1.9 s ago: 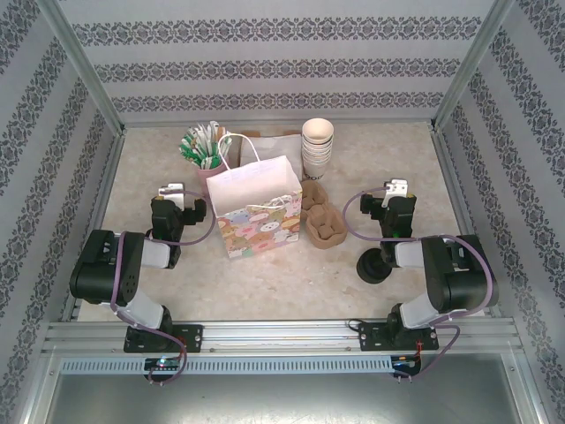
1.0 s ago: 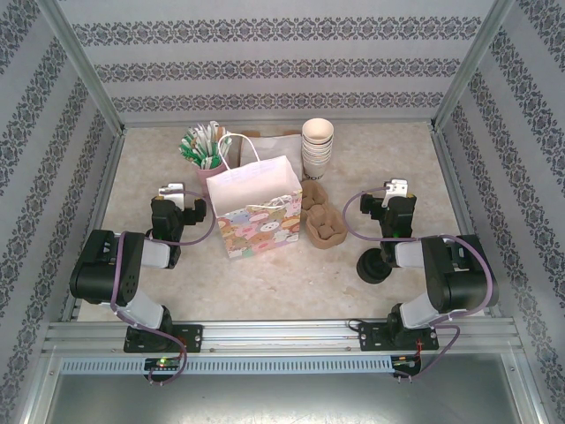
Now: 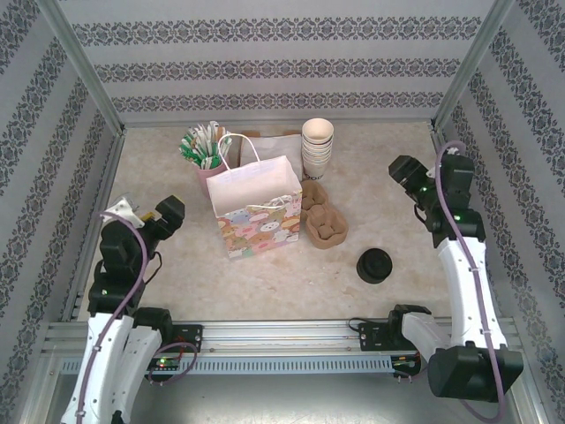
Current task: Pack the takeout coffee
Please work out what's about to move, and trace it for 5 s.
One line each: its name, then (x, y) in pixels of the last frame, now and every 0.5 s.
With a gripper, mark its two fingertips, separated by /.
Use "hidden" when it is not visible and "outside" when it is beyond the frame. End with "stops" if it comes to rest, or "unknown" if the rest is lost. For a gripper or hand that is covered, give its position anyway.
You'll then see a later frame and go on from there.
paper coffee cup: (317, 138) (317, 138) (317, 138) (317, 138) (317, 138) (317, 138) (317, 138) (316, 135) (331, 104) (350, 155) (331, 230)
robot's left gripper: (154, 213)/(177, 198) (178, 215)/(197, 207) (169, 216)/(188, 209) (171, 216)/(188, 210) stops
robot's right gripper: (397, 164)/(413, 180) (354, 139)/(363, 146) (337, 131)/(344, 136) (335, 128)/(341, 132) (328, 130)/(334, 134) (330, 129)/(335, 133) (331, 130)/(333, 132) (333, 128)/(333, 128) (347, 102)/(348, 102) (378, 140)/(379, 140) (356, 229)/(357, 230)

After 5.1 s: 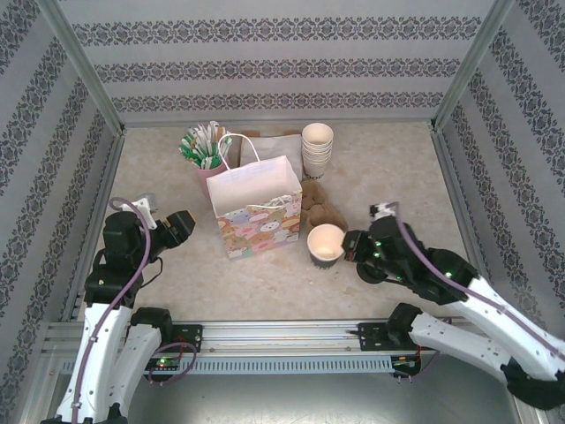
paper coffee cup: (326, 246) (314, 251) (302, 257) (302, 261) stops
robot's left gripper: (176, 221)/(191, 215) (197, 234)/(209, 231) (212, 244)/(223, 244) (222, 250)/(232, 252) stops
robot's right gripper: (345, 238)/(345, 238) (317, 252)/(318, 252) (315, 251)/(315, 251) (317, 253)/(320, 254) (324, 248)/(339, 252) (366, 249)/(394, 263) (363, 257)/(392, 273) (366, 258)/(392, 273) (366, 255)/(388, 269) stops

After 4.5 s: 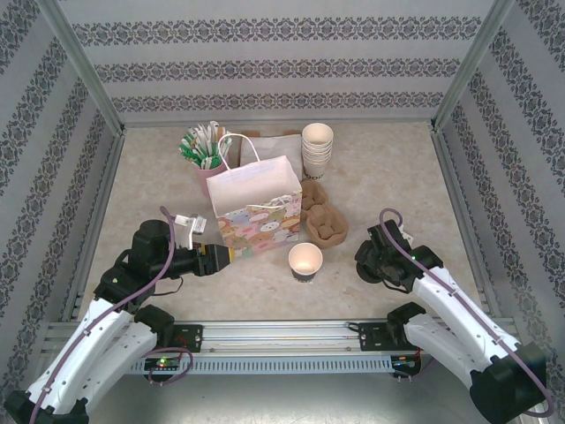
black cup lid: (375, 264) (375, 263) (374, 263) (373, 261) (371, 254) (360, 249) (317, 253) (306, 259) stops
robot's right gripper: (365, 255)/(388, 269) (366, 254)/(390, 269) (366, 257)/(388, 271) (367, 257)/(387, 269) (368, 251)/(389, 262) (352, 243)/(375, 248) (309, 254)/(332, 249) (300, 262)/(323, 255) stops

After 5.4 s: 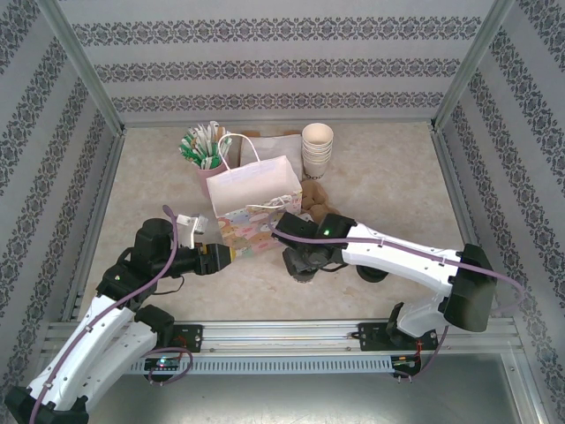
robot's right gripper: (295, 263)/(317, 255) (297, 264)/(319, 257) (297, 263)/(318, 256) (301, 264)/(323, 255) (303, 268)/(332, 256) (298, 255)/(329, 256) (301, 252)/(331, 265) (301, 254)/(329, 269) (299, 256)/(326, 270) (302, 255)/(326, 268) (303, 256)/(324, 264)

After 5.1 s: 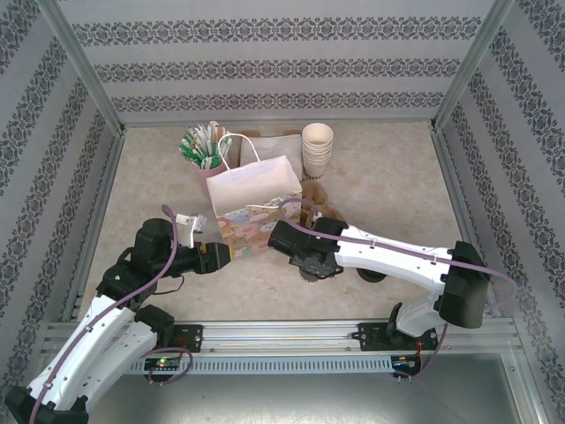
paper coffee cup: (312, 264) (314, 265) (316, 266) (317, 266) (318, 266) (319, 266) (319, 266) (319, 265) (320, 265) (322, 266) (326, 269)
black cup lid: (313, 261) (315, 261) (317, 262) (318, 262) (319, 262) (320, 262) (320, 262) (320, 261) (321, 261) (323, 262) (327, 265)
robot's right gripper: (303, 257)/(325, 263) (306, 264)/(329, 262) (311, 266)/(333, 264) (312, 266)/(333, 263) (310, 265)/(338, 262) (307, 262)/(338, 260) (308, 260)/(337, 262) (311, 258)/(334, 260) (311, 260)/(333, 259) (315, 262)/(337, 261) (318, 267)/(344, 265)

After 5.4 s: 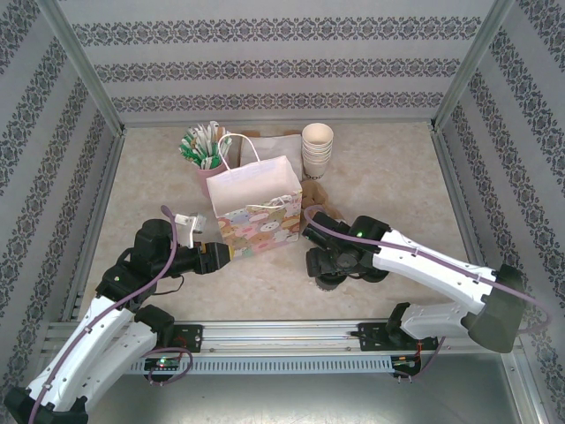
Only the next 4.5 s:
brown pulp cup carrier: (321, 213) (321, 213) (321, 213) (321, 213) (321, 213) (321, 213) (321, 213) (322, 211) (322, 203) (330, 194)
robot's left gripper: (223, 250)/(234, 251) (222, 250)/(234, 251) (222, 250)/(234, 251) (222, 249)/(233, 251) (221, 249)/(233, 251) (221, 249)/(233, 250) (221, 249)/(232, 250) (220, 248)/(231, 249) (213, 244)/(226, 246) (199, 195)/(223, 203)
robot's right gripper: (317, 267)/(348, 264) (312, 258)/(344, 251) (329, 222)/(350, 218) (314, 211)/(329, 206) (312, 211)/(325, 206) (311, 212)/(324, 207) (311, 212)/(323, 207) (312, 208)/(323, 204) (315, 203)/(326, 200) (324, 193)/(336, 192)

